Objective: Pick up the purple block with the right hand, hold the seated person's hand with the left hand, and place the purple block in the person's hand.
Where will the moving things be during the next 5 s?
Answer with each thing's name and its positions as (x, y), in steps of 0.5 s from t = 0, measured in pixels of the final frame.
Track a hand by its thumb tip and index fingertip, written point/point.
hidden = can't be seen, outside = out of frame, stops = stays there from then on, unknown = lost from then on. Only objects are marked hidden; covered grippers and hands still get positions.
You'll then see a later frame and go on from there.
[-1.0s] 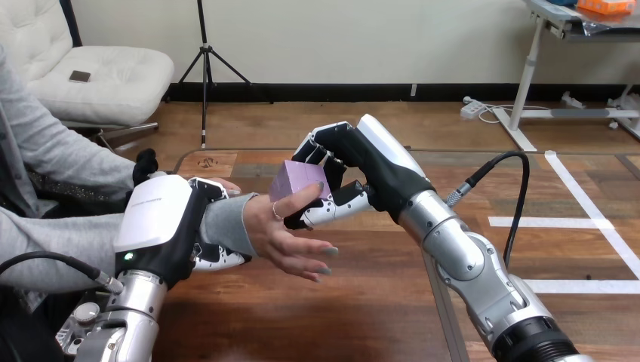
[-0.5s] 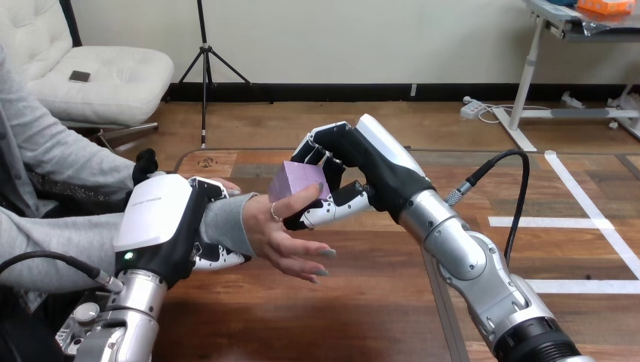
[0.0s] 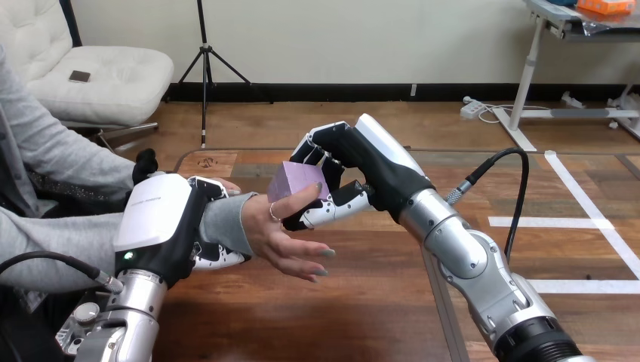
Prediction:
purple block: (298, 188) (298, 188) (299, 187) (301, 192) (301, 198) (301, 203) (305, 198) (299, 163) (301, 139) (272, 169) (243, 199)
left robot hand: (248, 256)/(225, 201) (248, 256)/(225, 201) (249, 255)/(225, 200) (248, 260)/(224, 204) (247, 267)/(225, 209) (252, 269)/(229, 208) (268, 249)/(239, 193) (254, 190)/(243, 151) (212, 176)/(239, 140) (188, 193)/(225, 151) (163, 210)/(212, 161)
right robot hand: (284, 223)/(290, 167) (284, 224)/(290, 168) (285, 223)/(291, 168) (287, 228)/(293, 173) (286, 232)/(293, 179) (289, 237)/(292, 178) (289, 241)/(317, 176) (325, 217)/(314, 175) (406, 187)/(354, 150) (455, 200)/(387, 158) (504, 214)/(420, 167)
human hand on the right: (285, 183)/(321, 186) (285, 183)/(321, 186) (286, 182)/(321, 185) (287, 187)/(323, 192) (287, 192)/(322, 197) (286, 193)/(320, 199) (280, 177)/(313, 159) (274, 145)/(298, 130) (272, 140)/(304, 132) (247, 166)/(277, 167) (221, 192)/(251, 203)

